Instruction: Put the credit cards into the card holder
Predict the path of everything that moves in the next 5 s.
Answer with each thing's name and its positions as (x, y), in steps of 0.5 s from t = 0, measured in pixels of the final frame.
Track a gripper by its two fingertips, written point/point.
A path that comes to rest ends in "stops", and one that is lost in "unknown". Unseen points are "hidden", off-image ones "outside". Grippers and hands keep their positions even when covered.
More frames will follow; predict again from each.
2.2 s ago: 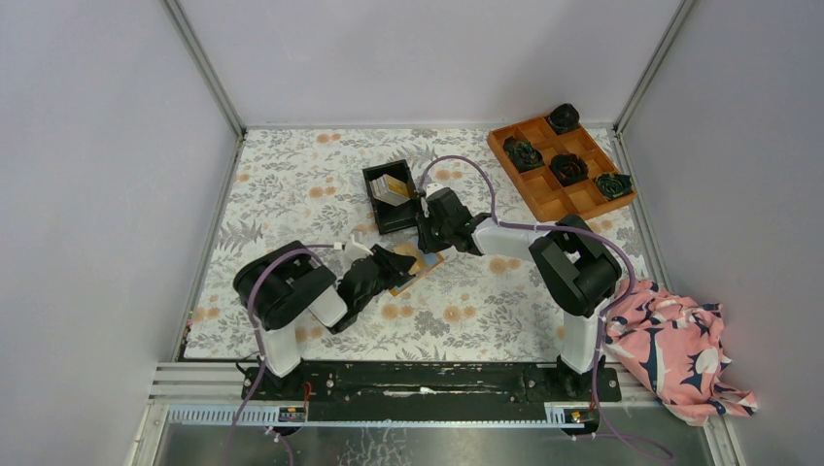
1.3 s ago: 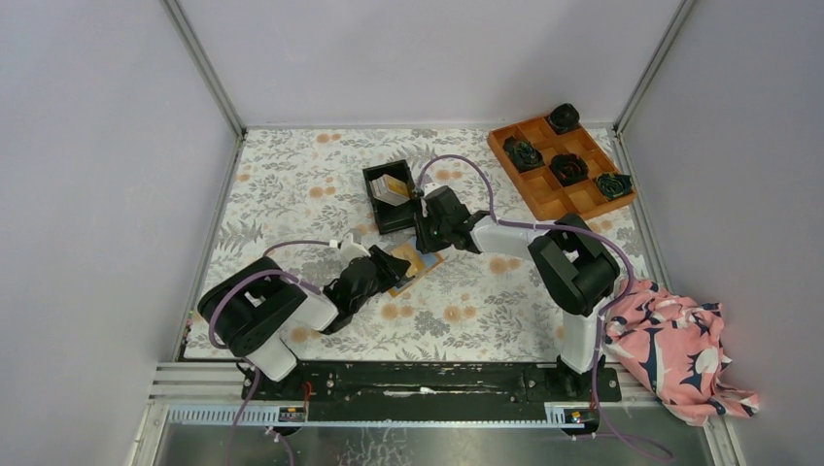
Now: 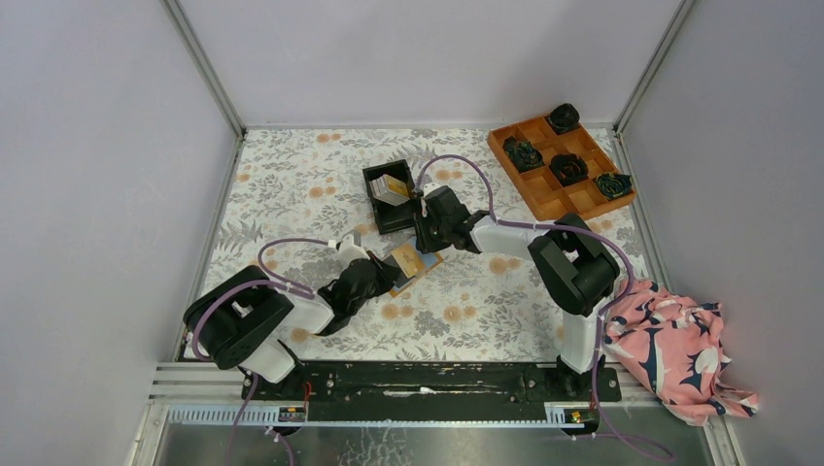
gold credit card: (408, 261) (411, 260) (418, 258) stops
robot's left gripper: (400, 269)/(400, 269) (404, 267)/(404, 267) (409, 264)/(409, 264) (415, 262)/(415, 262) (409, 249)/(409, 249) (407, 281)/(407, 281) (407, 288)/(407, 288) (404, 280)/(404, 280) (379, 237)/(399, 227) (354, 225)/(373, 211) (362, 221)/(379, 207)
robot's right gripper: (418, 247)/(426, 244) (418, 247)/(426, 244) (418, 247)/(425, 244) (418, 246)/(426, 243) (418, 246)/(427, 243) (420, 248)/(430, 244) (424, 253)/(433, 250) (419, 246)/(430, 241) (385, 180)/(401, 172) stops

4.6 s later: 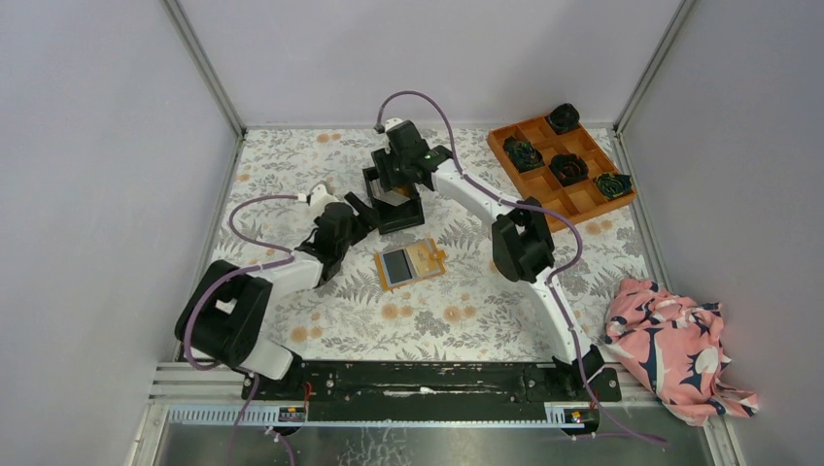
gold card with black stripe: (398, 188) (398, 188) (397, 189) (396, 189) (392, 190) (393, 191) (410, 203) (420, 220) (436, 261) (439, 291) (436, 298)
robot's left gripper: (357, 224)/(375, 211) (363, 220)/(380, 208) (368, 218)/(381, 208) (370, 217)/(382, 208) (370, 216)/(382, 207) (369, 216)/(381, 207) (366, 205)/(379, 195) (376, 207)/(388, 202) (417, 239)/(424, 244) (429, 270)/(432, 278) (432, 290)/(432, 292)
robot's right gripper: (383, 184)/(399, 177) (382, 184)/(398, 179) (379, 185)/(392, 182) (378, 186)/(389, 184) (377, 187)/(384, 185) (381, 185)/(385, 184) (410, 193)/(410, 193) (423, 200)/(423, 200) (446, 260)/(446, 260) (444, 277)/(444, 277) (436, 280)/(436, 280)

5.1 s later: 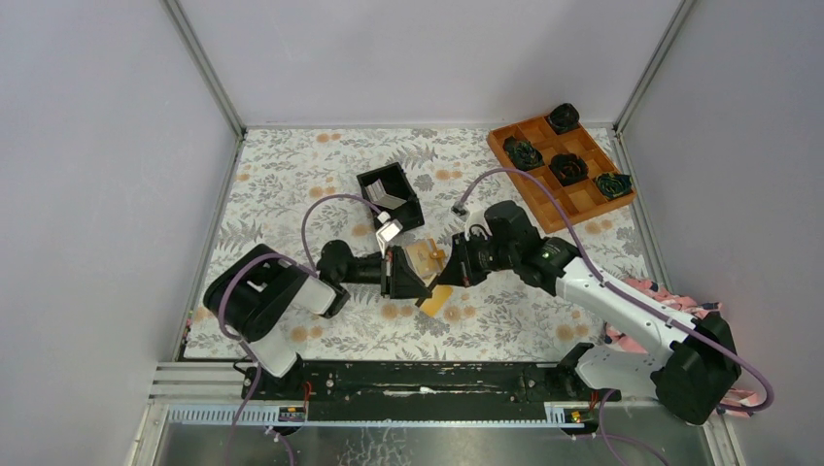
gold card with black stripe: (435, 299) (430, 270) (429, 254) (430, 247) (428, 238) (425, 245) (428, 254) (436, 254) (441, 251) stops
robot's left gripper: (433, 292)/(433, 292) (427, 269)/(427, 269) (425, 250)/(425, 250) (426, 247)/(426, 247) (412, 246)/(414, 243) (391, 248)/(395, 244) (392, 264)/(396, 262) (398, 265)/(402, 264) stops
robot's right gripper: (439, 279)/(439, 279) (446, 269)/(456, 264) (434, 261)/(444, 259) (429, 250)/(431, 250) (426, 242)/(426, 242) (429, 248)/(429, 248) (429, 257)/(429, 257) (442, 254)/(442, 254) (443, 251)/(443, 251) stops

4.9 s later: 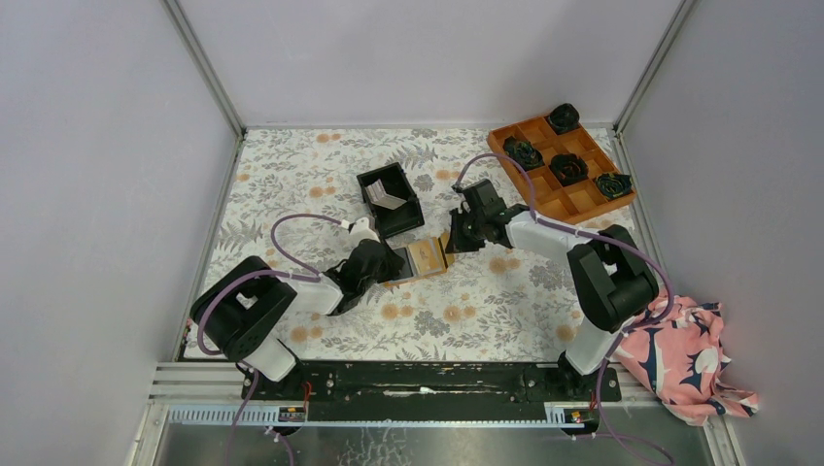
gold card with black stripe: (447, 248) (445, 248) (447, 250) (446, 252) (443, 251) (438, 248) (430, 245) (415, 255) (404, 261) (406, 260) (412, 259)
robot's left gripper: (401, 261)/(403, 260) (401, 261)/(404, 260) (402, 261)/(404, 260) (402, 260)/(404, 259) (403, 259)/(405, 259) (404, 259)/(405, 259) (398, 262)/(399, 262) (389, 266)/(391, 266) (373, 264)/(376, 262) (371, 272)/(374, 271) (373, 276)/(374, 275)
robot's right gripper: (448, 250)/(448, 250) (445, 249)/(445, 249) (446, 250)/(446, 250) (446, 252)/(446, 252) (445, 253)/(445, 253) (439, 248)/(439, 248) (432, 245)/(432, 245) (414, 255)/(414, 255) (403, 261)/(403, 261) (404, 260)/(404, 260) (413, 257)/(413, 257)

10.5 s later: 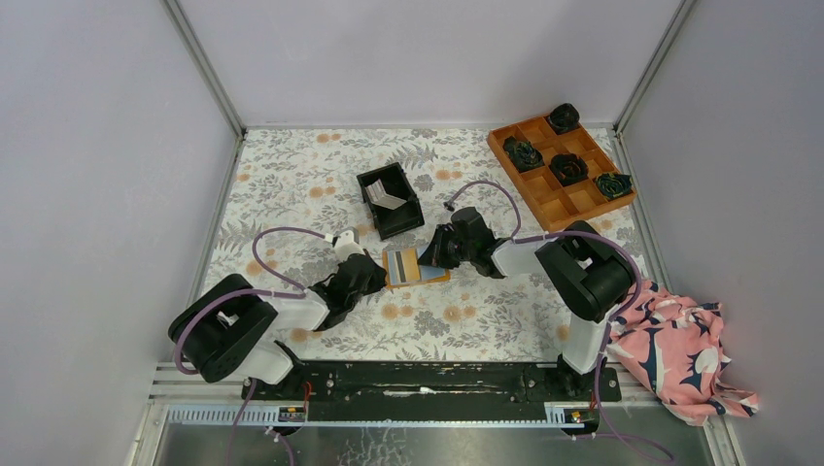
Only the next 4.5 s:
robot's left gripper: (386, 272)/(386, 272) (387, 271)/(387, 271) (387, 271)/(387, 271) (377, 274)/(382, 273) (358, 247)/(371, 240) (359, 230)/(372, 222) stops
robot's right gripper: (419, 261)/(419, 261) (418, 261)/(418, 261) (416, 262)/(416, 262) (409, 240)/(415, 240) (380, 185)/(390, 182) (381, 191)/(392, 187) (380, 190)/(390, 186) (379, 190)/(388, 187) (378, 190)/(387, 188) (373, 188)/(380, 186)

